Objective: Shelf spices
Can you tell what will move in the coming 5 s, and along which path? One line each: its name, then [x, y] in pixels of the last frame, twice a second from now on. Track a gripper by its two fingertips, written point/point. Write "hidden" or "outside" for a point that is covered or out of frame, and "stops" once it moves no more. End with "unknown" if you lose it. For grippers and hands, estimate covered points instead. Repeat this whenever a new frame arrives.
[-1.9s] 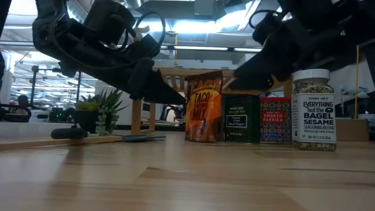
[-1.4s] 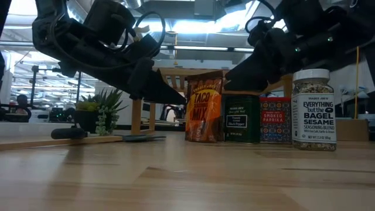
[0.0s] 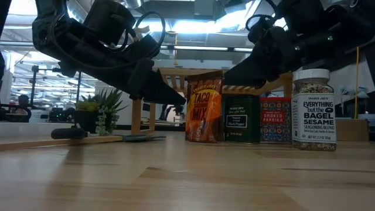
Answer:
orange taco mix packet: [204, 107] [204, 107] [202, 106] [200, 105] [204, 106] [209, 106] [211, 106] [211, 107] [211, 107] [209, 104] [204, 96]
robot's left gripper: [181, 102]/[184, 102] [181, 102]/[184, 102] [181, 103]/[184, 103] [181, 101]/[184, 101] [186, 91]/[188, 90] [195, 79]/[198, 79] [196, 79]/[199, 79] [193, 86]/[195, 88] [193, 89]/[195, 90] stops
robot's right gripper: [223, 73]/[223, 78] [221, 75]/[222, 75] [203, 93]/[203, 93] [201, 93]/[201, 93] [201, 93]/[201, 93] [200, 90]/[200, 90] [199, 87]/[199, 87] [205, 76]/[205, 76] [206, 76]/[206, 76] [206, 76]/[206, 76] [207, 79]/[207, 79]

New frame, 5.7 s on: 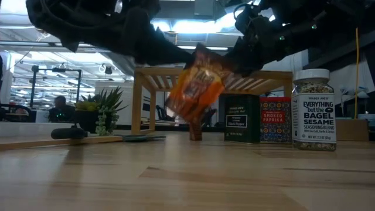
orange taco mix packet: [198, 86] [186, 43] [175, 24] [173, 44] [182, 55] [186, 58] [184, 58] [183, 58] [181, 58] [179, 57] [178, 56]
robot's left gripper: [193, 57]/[193, 57] [180, 10]/[180, 10] [165, 4]/[165, 4] [165, 28]/[165, 28] [185, 37]/[185, 37] [184, 48]/[184, 48] [180, 42]/[180, 42] [175, 51]/[175, 51] [172, 55]/[173, 55] [163, 39]/[164, 39] [153, 61]/[154, 58]
robot's right gripper: [209, 65]/[209, 65] [209, 65]/[209, 65] [208, 62]/[208, 62] [206, 58]/[206, 58] [207, 60]/[207, 60] [208, 64]/[208, 64] stops

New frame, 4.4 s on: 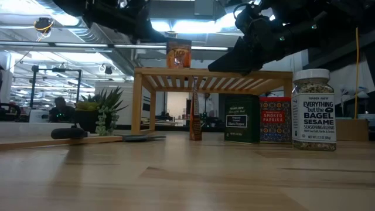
orange taco mix packet: [179, 57] [179, 57] [177, 52] [175, 49] [175, 49] [175, 50] [175, 53] [176, 55] stops
robot's left gripper: [165, 39]/[165, 39] [158, 54]/[159, 52] [149, 52]/[146, 47] [152, 48]/[151, 46] [149, 60]/[147, 57] [151, 84]/[151, 85] [158, 83]/[158, 83] [159, 85]/[159, 85] [159, 75]/[159, 75] [105, 38]/[105, 38] [93, 56]/[93, 56]
robot's right gripper: [209, 65]/[209, 65] [208, 64]/[208, 64] [209, 63]/[209, 63] [208, 63]/[208, 63] [208, 62]/[208, 62] [208, 62]/[208, 62] [208, 62]/[208, 62] [208, 63]/[208, 63] [208, 63]/[208, 63] [217, 53]/[217, 53] [258, 27]/[258, 28]

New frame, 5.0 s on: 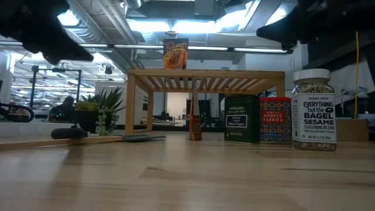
robot's left gripper: [93, 56]/[93, 56] [106, 76]/[106, 76] [125, 70]/[125, 69] [139, 65]/[139, 65] [146, 72]/[145, 67] [149, 77]/[148, 69] [175, 94]/[176, 93] [195, 95]/[198, 95] [190, 103]/[194, 101] [194, 97]/[198, 94] [198, 92]/[202, 89]
robot's right gripper: [258, 27]/[258, 28] [259, 26]/[259, 26] [259, 27]/[259, 27] [260, 26]/[259, 26] [260, 26]/[260, 27] [256, 43]/[256, 43] [245, 54]/[245, 54] [246, 61]/[246, 61] [247, 65]/[247, 65] stops

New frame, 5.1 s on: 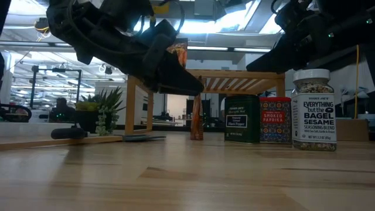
orange taco mix packet: [197, 109] [203, 109] [203, 109] [203, 109] [203, 109] [203, 109] [195, 91] [185, 69] [175, 47] stops
robot's left gripper: [198, 93]/[202, 90] [215, 107]/[221, 108] [208, 76]/[212, 76] [173, 97]/[176, 102] [188, 94]/[191, 96] [197, 98]/[198, 99] [199, 74]/[199, 74] [182, 27]/[182, 27] [170, 39]/[170, 39] stops

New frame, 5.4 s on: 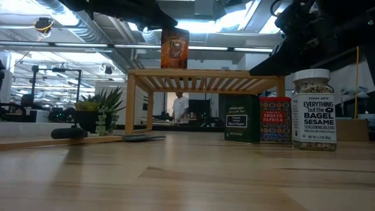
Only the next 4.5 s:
bagel seasoning jar: [313, 110] [313, 110] [313, 110] [313, 110] [313, 110] [313, 110] [315, 110] [309, 110] [302, 109] [300, 109]
robot's left gripper: [173, 24]/[176, 23] outside [107, 17]/[105, 13] [112, 46]/[111, 45] [114, 56]/[111, 51] [114, 63]/[110, 56] [114, 64]/[110, 57] [114, 64]/[110, 58] [112, 70]/[108, 64] [112, 70]/[108, 64]
robot's right gripper: [250, 70]/[250, 70] [251, 65]/[251, 66] [297, 30]/[297, 30] [325, 41]/[324, 41] [329, 56]/[329, 56] [332, 63]/[331, 65] [322, 65]/[311, 82] [318, 47]/[304, 70] [301, 55]/[290, 73] [311, 34]/[294, 58]

